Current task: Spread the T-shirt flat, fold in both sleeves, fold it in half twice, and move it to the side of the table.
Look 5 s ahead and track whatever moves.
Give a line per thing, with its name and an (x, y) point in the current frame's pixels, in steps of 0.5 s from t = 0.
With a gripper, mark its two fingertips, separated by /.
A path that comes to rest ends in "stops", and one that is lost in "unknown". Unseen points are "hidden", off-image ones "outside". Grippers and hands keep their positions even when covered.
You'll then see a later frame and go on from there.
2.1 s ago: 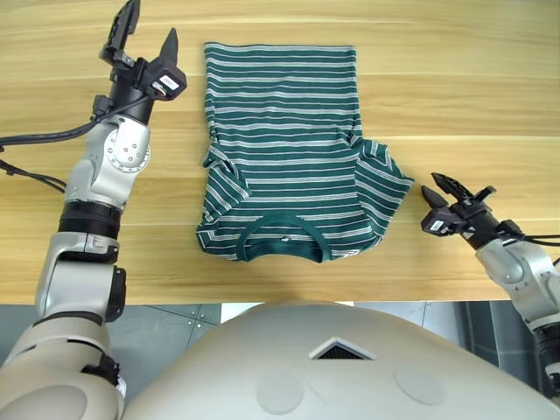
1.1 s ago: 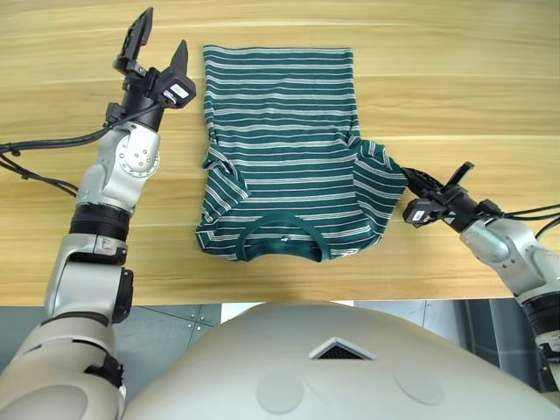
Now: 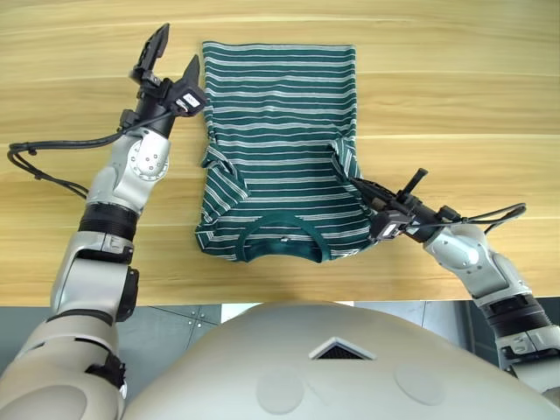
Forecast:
green striped T-shirt: (283, 155) (284, 155) (284, 156) (284, 156) (284, 156) (284, 156) (285, 155) (286, 155) (288, 159) (291, 166) (292, 167)
left gripper: (168, 24)/(196, 54) (178, 92)/(198, 121) (188, 160)/(201, 188) (198, 205)/(204, 229) (207, 217)/(210, 231) (215, 229)/(215, 234) (227, 221)/(226, 225) (231, 215)/(230, 220) (231, 221)/(230, 226) (235, 229)/(234, 235) (237, 234)/(236, 239)
right gripper: (349, 178)/(351, 183) (370, 172)/(366, 185) (390, 166)/(381, 186) (400, 168)/(389, 193) (392, 183)/(386, 206) (385, 197)/(382, 220) (377, 208)/(375, 232) (366, 217)/(366, 234) (363, 228)/(364, 233) (366, 232)/(367, 237) (373, 227)/(373, 232)

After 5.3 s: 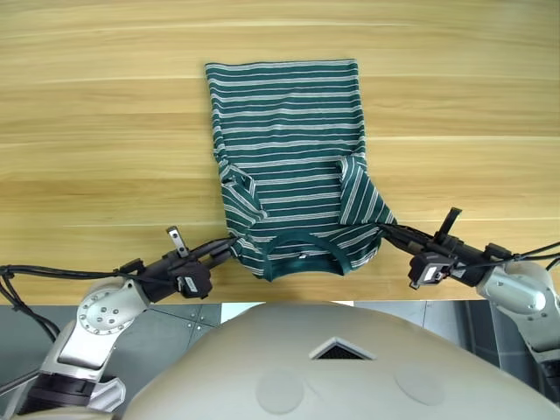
green striped T-shirt: (293, 168) (291, 132) (287, 105) (283, 95) (283, 94) (283, 94) (322, 143) (373, 144) stops
left gripper: (238, 237)/(238, 242) (222, 145)/(224, 151) (209, 74)/(212, 79) (198, 44)/(209, 54) (185, 29)/(215, 52) (137, 29)/(192, 57) (87, 33)/(151, 50) (157, 31)/(219, 67) (218, 73)/(264, 109) (209, 64)/(257, 98) (219, 70)/(265, 103)
right gripper: (376, 224)/(377, 228) (375, 124)/(374, 129) (368, 55)/(366, 61) (349, 36)/(341, 52) (325, 24)/(304, 64) (239, 96)/(241, 125) (330, 167)/(329, 192) (374, 23)/(333, 74) (402, 108)/(379, 145) (361, 150)/(356, 182) (351, 113)/(340, 145)

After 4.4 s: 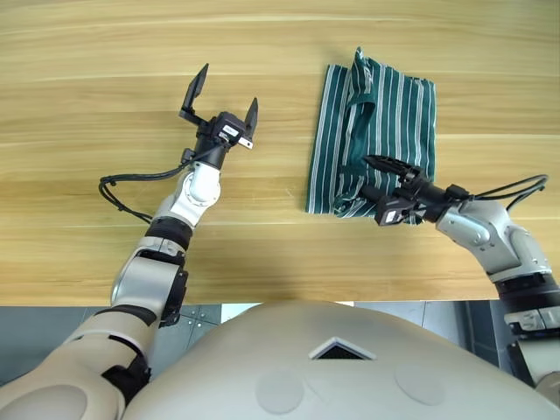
green striped T-shirt: (373, 144) (373, 143) (373, 142) (373, 141) (351, 139) (320, 150) (299, 136) stops
left gripper: (207, 63)/(255, 97) (217, 69)/(264, 102) (226, 69)/(271, 101) (322, 72)/(335, 128) (330, 107)/(326, 159) (287, 134)/(298, 182) (252, 117)/(273, 164) (257, 122)/(277, 169) (235, 120)/(259, 166) (175, 140)/(205, 184) (236, 174)/(239, 220)
right gripper: (363, 157)/(359, 189) (353, 121)/(343, 152) (420, 46)/(394, 81) (468, 26)/(432, 61) (448, 28)/(415, 62) (414, 57)/(389, 92) (299, 159)/(291, 185) (279, 161)/(275, 184) (306, 156)/(300, 180) (412, 144)/(393, 170) (360, 192)/(356, 217)

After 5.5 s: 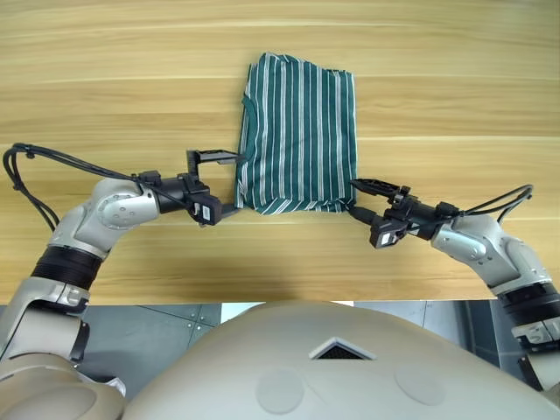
green striped T-shirt: (297, 135) (297, 135) (297, 132) (296, 130) (295, 144) (296, 140) (297, 120) (301, 108) (303, 103) (305, 104) (405, 99)
left gripper: (247, 158)/(244, 207) (254, 167)/(253, 206) (256, 184)/(253, 200) (253, 178)/(250, 189) (248, 194)/(246, 203) (240, 162)/(241, 170) (234, 112)/(239, 122) (232, 98)/(243, 116) (199, 75)/(229, 94) (182, 71)/(221, 83) (164, 77)/(205, 81)
right gripper: (350, 181)/(345, 207) (339, 181)/(337, 207) (340, 182)/(341, 190) (335, 181)/(337, 189) (346, 190)/(347, 197) (352, 136)/(350, 145) (351, 68)/(345, 82) (357, 44)/(344, 69) (332, 15)/(310, 47) (332, 45)/(298, 72) (439, 85)/(404, 93)

